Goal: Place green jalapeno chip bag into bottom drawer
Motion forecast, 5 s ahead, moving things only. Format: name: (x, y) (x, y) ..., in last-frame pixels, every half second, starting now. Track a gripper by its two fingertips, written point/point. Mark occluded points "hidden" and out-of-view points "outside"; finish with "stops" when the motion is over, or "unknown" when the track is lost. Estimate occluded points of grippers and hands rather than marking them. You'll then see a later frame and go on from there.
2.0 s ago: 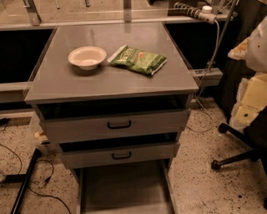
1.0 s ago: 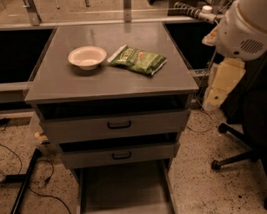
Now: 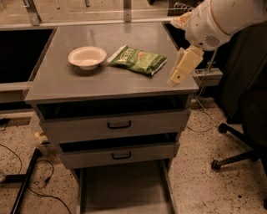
robot gripper: (171, 22)/(171, 84) (171, 22)/(170, 84) (169, 25)/(166, 78) (167, 28)/(161, 72) (163, 28)/(154, 69) (159, 33)/(147, 71) (157, 40)/(143, 76) (154, 44)/(141, 76) (152, 48)/(140, 75) (146, 54)/(140, 68) (145, 56)/(141, 64)

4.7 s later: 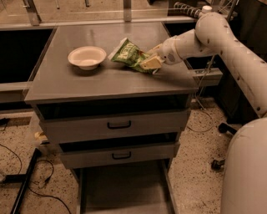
green jalapeno chip bag: (134, 57) (135, 56) (135, 56) (132, 57) (129, 56) (139, 64) (147, 83) (152, 103) (150, 117) (143, 138) (140, 155)
robot gripper: (146, 55)/(141, 66) (145, 56)/(142, 64) (145, 56)/(142, 63) (143, 56)/(140, 63) (141, 54)/(139, 61) (153, 62)/(150, 70) (163, 81)/(161, 90) (169, 101)/(167, 111) (168, 115)/(165, 124) (157, 138)/(156, 146) (152, 155)/(151, 163)

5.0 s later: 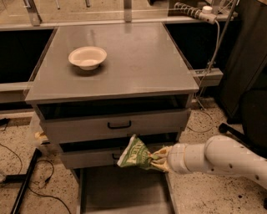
green jalapeno chip bag: (140, 155) (139, 160) (136, 164) (133, 169) (133, 172) (133, 177) (131, 183) (130, 189) stops
robot gripper: (152, 155)/(151, 163) (151, 160)/(150, 166) (147, 164)/(146, 170) (143, 169)/(142, 175) (142, 171)/(142, 177) (141, 174)/(141, 180) (140, 181)/(139, 187) (139, 187)/(138, 193) (138, 188)/(137, 194) stops

